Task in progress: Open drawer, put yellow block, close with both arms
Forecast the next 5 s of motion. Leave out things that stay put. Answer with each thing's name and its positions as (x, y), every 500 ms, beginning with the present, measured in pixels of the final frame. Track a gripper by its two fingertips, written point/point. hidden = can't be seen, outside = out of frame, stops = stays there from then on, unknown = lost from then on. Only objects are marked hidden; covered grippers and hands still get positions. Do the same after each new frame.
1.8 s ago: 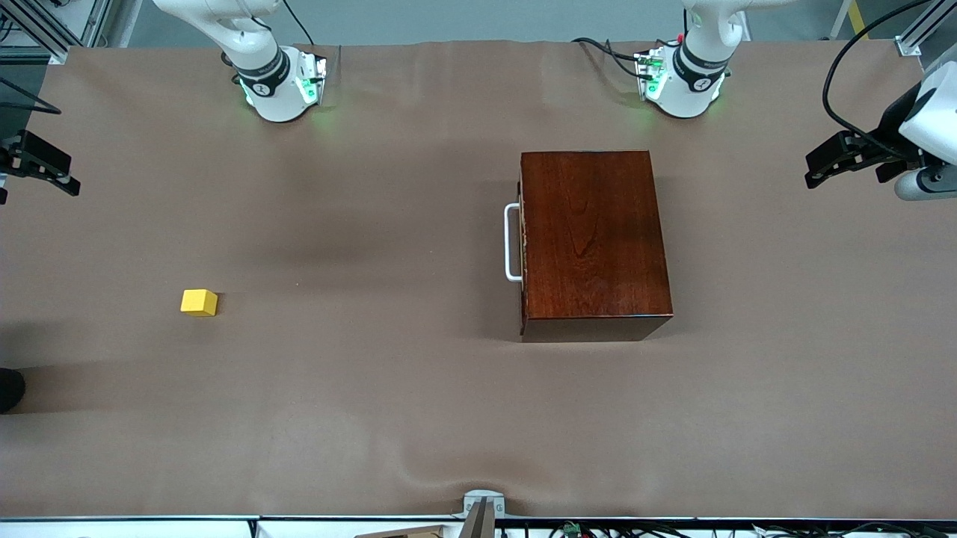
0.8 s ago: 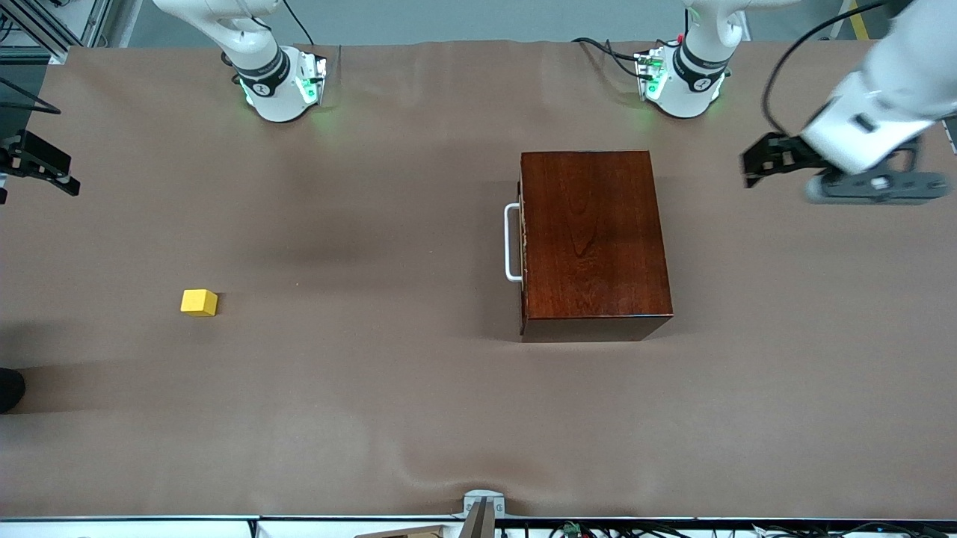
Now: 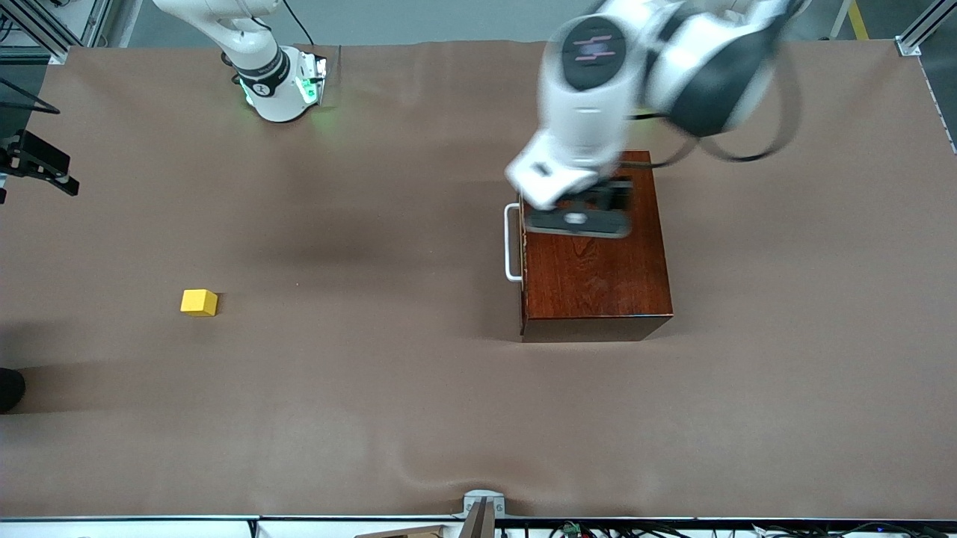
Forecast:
wooden drawer with white handle: (580, 245) (580, 245) (580, 245) (580, 245) (580, 245) (574, 245) (567, 245) (558, 245) (551, 245) (544, 245) (534, 245)
robot's left gripper: (546, 210)/(601, 214) (477, 231)/(523, 232) (468, 240)/(509, 239) (471, 244)/(510, 244) (469, 246)/(509, 243) (465, 249)/(505, 242) (453, 251)/(493, 243) (445, 256)/(485, 244) (439, 257)/(479, 245) (432, 259)/(472, 246) (421, 258)/(461, 246)
robot's right gripper: (7, 198)/(75, 190) (5, 198)/(74, 190) (5, 198)/(73, 190) (5, 198)/(73, 190) (5, 198)/(73, 190) (5, 198)/(73, 190) (5, 198)/(73, 190) (5, 198)/(73, 190) outside/(69, 191) outside/(62, 203) (2, 228)/(71, 223)

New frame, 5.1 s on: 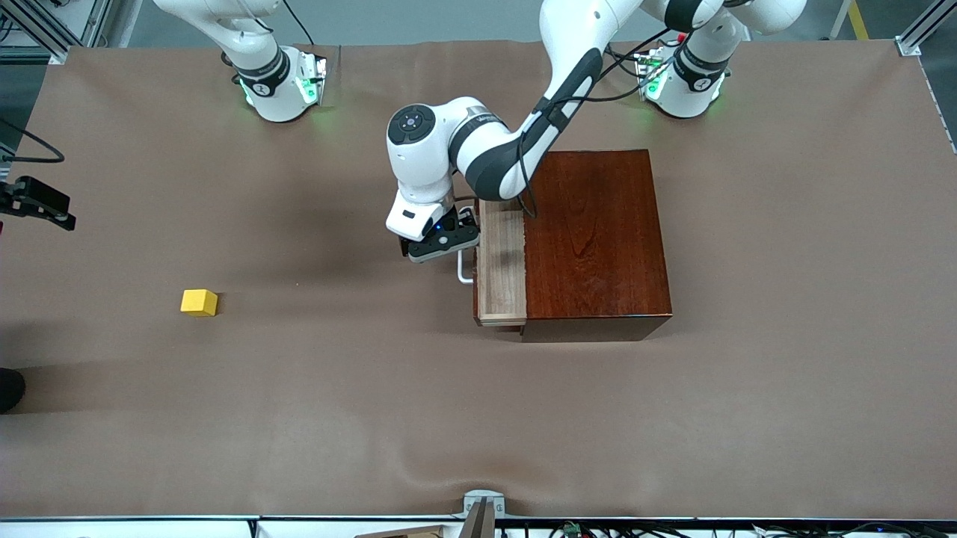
wooden drawer with white handle: (534, 245) (525, 245) (508, 245) stops
robot's left gripper: (421, 258)/(461, 246) (411, 257)/(452, 246) (392, 254)/(434, 244) (400, 245)/(445, 232) (530, 255)/(581, 229) (680, 250)/(739, 228) (752, 219)/(816, 205) (810, 196)/(880, 192) (831, 176)/(901, 177) stops
robot's right gripper: (2, 229)/(71, 225) (5, 238)/(72, 233) (9, 244)/(73, 243) (28, 261)/(88, 261) (71, 279)/(125, 278) (94, 287)/(144, 286) (117, 304)/(164, 303) (147, 306)/(190, 306) (157, 303)/(198, 303) (168, 303)/(207, 305) (182, 301)/(206, 303)

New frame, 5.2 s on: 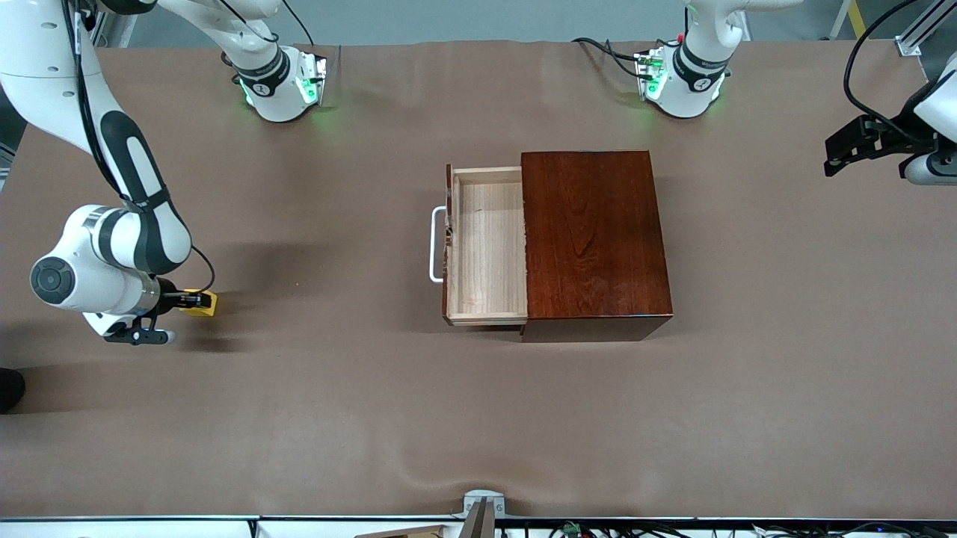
yellow block: (199, 302) (199, 302) (194, 301) (177, 295) (159, 287) (164, 279) (211, 273) (262, 262) (319, 245) (372, 238) (414, 241)
robot's right gripper: (183, 302)/(205, 302) (184, 302)/(206, 302) (177, 300)/(201, 301) (158, 296)/(183, 297) (135, 286)/(162, 287) (143, 277)/(172, 279) (188, 270)/(216, 277) (248, 254)/(273, 268) (304, 234)/(326, 253) (364, 231)/(380, 253) (404, 232)/(416, 257)

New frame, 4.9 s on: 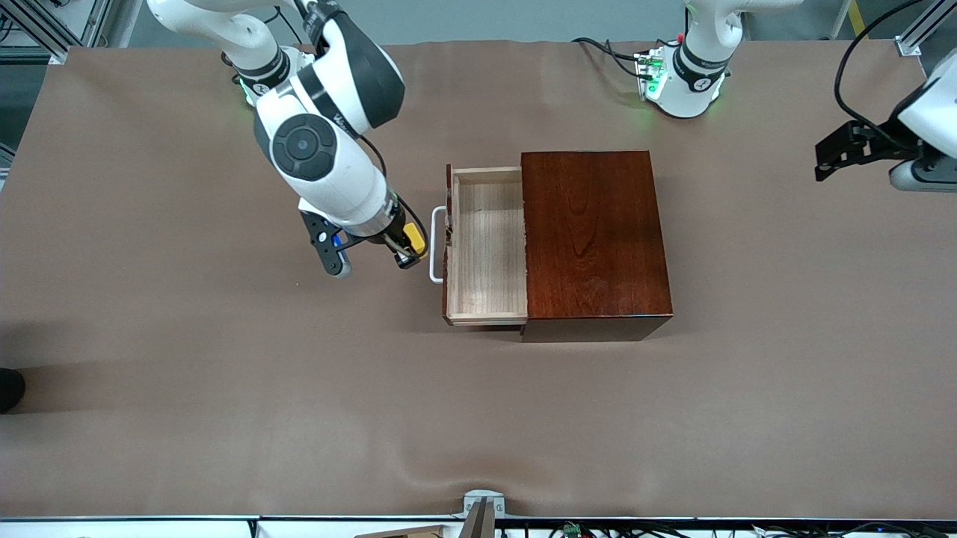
yellow block: (410, 241) (436, 245) (462, 249) (479, 254) (493, 257) stops
robot's left gripper: (820, 176)/(889, 179) (788, 182)/(856, 185) (788, 184)/(855, 187) (786, 187)/(853, 190) (772, 190)/(837, 194) (730, 190)/(793, 191) (650, 187)/(708, 180) (551, 201)/(601, 180) (452, 229)/(485, 197) (404, 257)/(425, 222) (400, 269)/(416, 236)
robot's right gripper: (400, 232)/(412, 256) (430, 238)/(437, 263) (460, 239)/(461, 265) (482, 243)/(482, 268) (494, 244)/(494, 268) (489, 235)/(489, 276) (453, 239)/(451, 286) (396, 255)/(392, 308) (339, 256)/(341, 310) (261, 250)/(280, 300) (212, 252)/(246, 292)

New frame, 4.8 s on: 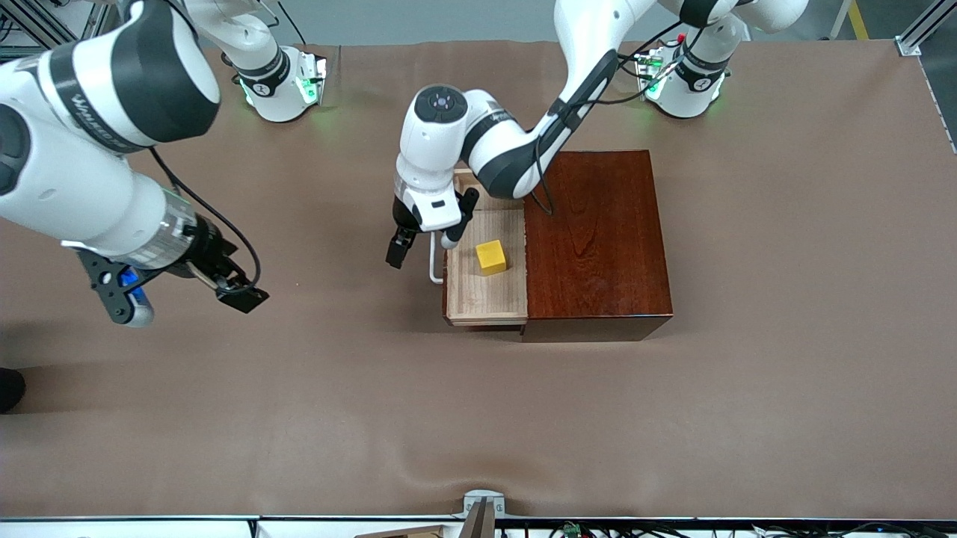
yellow block: (490, 257) (494, 257) (500, 257) (520, 257) hidden hidden hidden hidden hidden hidden hidden
wooden drawer with white handle: (505, 245) (509, 245) (515, 245) (538, 245) (553, 245) (568, 245) (580, 245) stops
robot's left gripper: (395, 265)/(412, 232) (407, 272)/(422, 239) (420, 274)/(434, 239) (445, 276)/(456, 239) (484, 277)/(491, 238) (495, 275)/(501, 235) (489, 272)/(499, 231) (570, 266)/(592, 220) (698, 251)/(738, 211) (777, 209)/(832, 190) (785, 172)/(846, 166)
robot's right gripper: (233, 253)/(261, 297) (165, 254)/(205, 288) (122, 245)/(170, 270) (64, 238)/(127, 245) (23, 217)/(90, 219) (27, 201)/(91, 203) (30, 200)/(94, 202) stops

